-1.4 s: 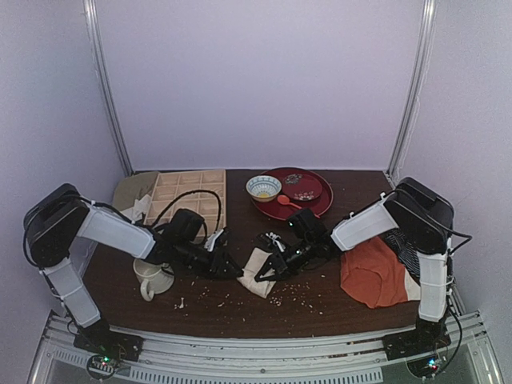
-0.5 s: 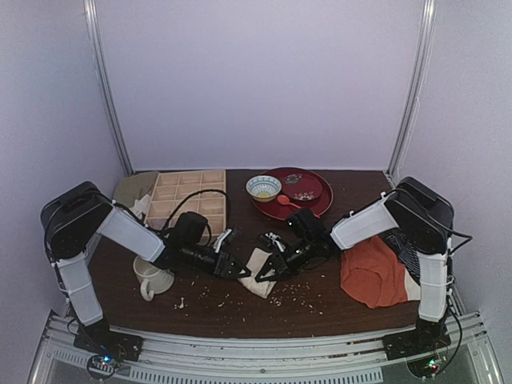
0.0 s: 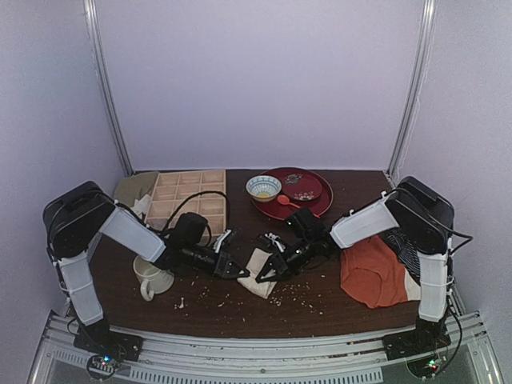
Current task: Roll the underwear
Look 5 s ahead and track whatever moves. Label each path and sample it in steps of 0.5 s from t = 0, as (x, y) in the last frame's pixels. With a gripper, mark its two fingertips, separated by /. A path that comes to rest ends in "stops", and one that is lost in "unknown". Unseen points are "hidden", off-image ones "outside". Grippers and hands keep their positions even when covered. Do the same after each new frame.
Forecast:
cream underwear: (259, 273) (261, 276) (262, 279) (263, 281) (263, 282) (263, 283) (263, 284) (264, 285) (263, 286) stops
left gripper: (249, 275)/(249, 272) (250, 279)/(250, 276) (252, 284)/(252, 280) (254, 288)/(254, 285) (254, 288)/(254, 285) (254, 288)/(254, 285) (247, 275)/(247, 271) (252, 273)/(252, 269) (259, 277)/(259, 273) (262, 281)/(262, 278) (262, 281)/(262, 278)
right gripper: (256, 279)/(258, 282) (260, 282)/(261, 285) (263, 284)/(265, 288) (267, 287)/(269, 290) (267, 295)/(269, 298) (266, 298)/(268, 301) (267, 299)/(269, 302) (268, 300)/(270, 303) (267, 301)/(269, 304) (266, 303)/(268, 306) (262, 308)/(265, 311)

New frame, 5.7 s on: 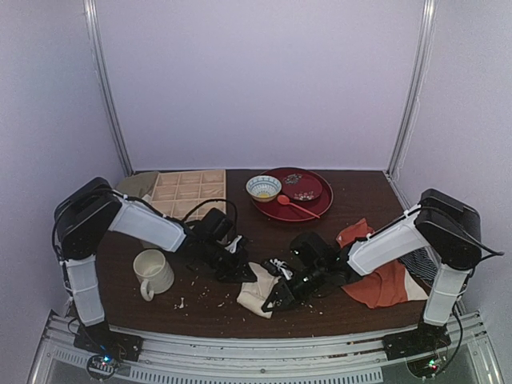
cream underwear: (259, 290) (254, 291) (252, 291) stops
left gripper: (257, 281)/(257, 278) (245, 276)/(245, 272) (240, 274)/(240, 270) (247, 291)/(247, 287) (250, 304)/(250, 301) (253, 302)/(253, 299) (252, 301)/(252, 298) (243, 301)/(243, 298) (233, 302)/(233, 298) (239, 302)/(239, 298) (244, 301)/(244, 298)

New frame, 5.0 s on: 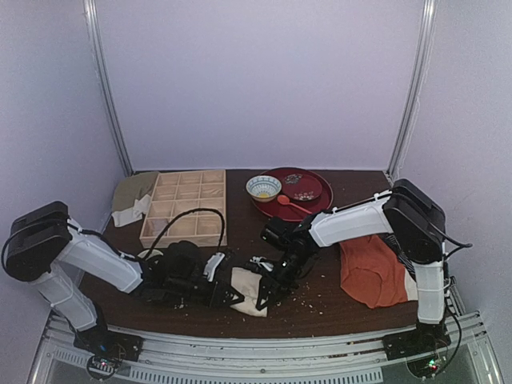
left gripper: (244, 301)/(244, 298) (244, 301)/(244, 298) (244, 301)/(244, 298) (244, 300)/(244, 297) (245, 300)/(245, 297) (245, 300)/(245, 297) (245, 300)/(245, 297) (245, 300)/(245, 297) (245, 300)/(245, 297) (242, 299)/(242, 296) (220, 291)/(220, 288)
right gripper: (256, 307)/(258, 310) (258, 308)/(260, 311) (258, 308)/(260, 311) (259, 304)/(262, 307) (263, 292)/(267, 295) (257, 299)/(262, 303) (254, 303)/(260, 308) (256, 303)/(262, 307) (254, 303)/(261, 306) (252, 304)/(259, 307) (247, 309)/(254, 312)

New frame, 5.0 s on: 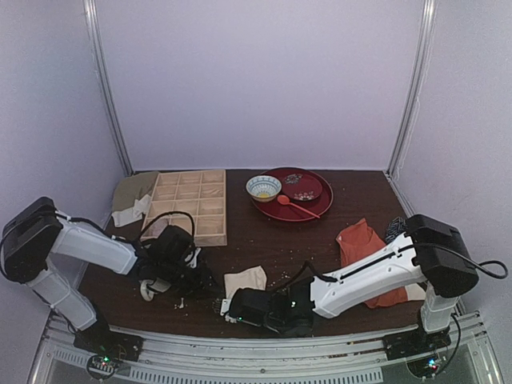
cream underwear: (245, 292) (242, 296) (240, 301) (238, 303) (238, 305) (235, 310) stops
left gripper: (220, 291)/(220, 288) (222, 292)/(222, 289) (227, 292)/(227, 289) (227, 292)/(227, 289) (225, 294)/(225, 290) (223, 293)/(223, 290) (216, 286)/(216, 283) (205, 277)/(205, 273) (197, 286)/(197, 282) (201, 299)/(201, 295) (208, 314)/(208, 310)
right gripper: (248, 309)/(254, 311) (243, 314)/(249, 316) (239, 318)/(245, 320) (236, 321)/(240, 323) (235, 323)/(238, 326) (231, 327)/(235, 329) (231, 326)/(234, 329) (231, 324)/(234, 326) (229, 323)/(232, 325) stops

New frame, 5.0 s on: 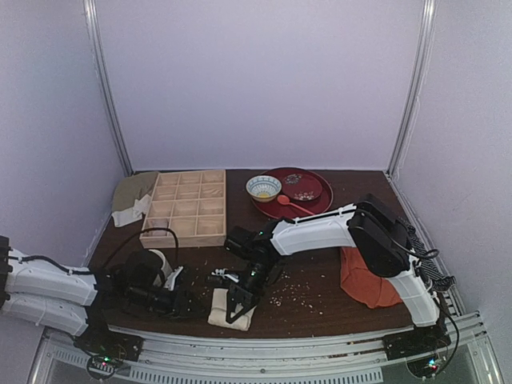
cream underwear: (231, 310) (231, 310) (231, 310) (235, 309) (238, 307) (241, 302) stops
left gripper: (207, 314)/(207, 310) (217, 314)/(217, 310) (220, 316)/(220, 312) (223, 315)/(223, 312) (228, 314)/(228, 311) (232, 311)/(232, 308) (233, 311)/(233, 308) (234, 311)/(234, 308) (234, 311)/(234, 308) (234, 311)/(234, 308) (213, 303)/(213, 299)
right gripper: (227, 321)/(230, 323) (227, 321)/(230, 323) (227, 321)/(230, 323) (230, 321)/(233, 323) (233, 320)/(237, 322) (238, 312)/(241, 315) (241, 307)/(246, 311) (245, 309)/(251, 312) (247, 311)/(253, 314) (247, 312)/(254, 314) (241, 313)/(246, 315)

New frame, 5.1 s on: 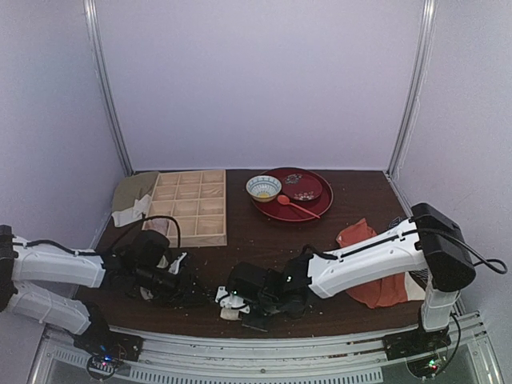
cream underwear: (242, 302) (240, 300) (240, 300) (239, 300) (240, 301) (242, 301) (243, 301) (245, 301) (251, 299) stops
left gripper: (210, 302)/(210, 298) (205, 299)/(205, 295) (208, 300)/(208, 296) (215, 298)/(215, 294) (221, 302)/(221, 298) (227, 307)/(227, 304) (228, 307)/(228, 304) (232, 306)/(232, 303) (238, 304)/(238, 301) stops
right gripper: (241, 313)/(246, 315) (236, 309)/(240, 313) (235, 305)/(238, 308) (233, 304)/(236, 307) (233, 304)/(236, 307) (234, 305)/(237, 308) (236, 304)/(239, 307) (239, 304)/(242, 307) (247, 301)/(249, 304) (254, 291)/(258, 295) (251, 305)/(258, 310)

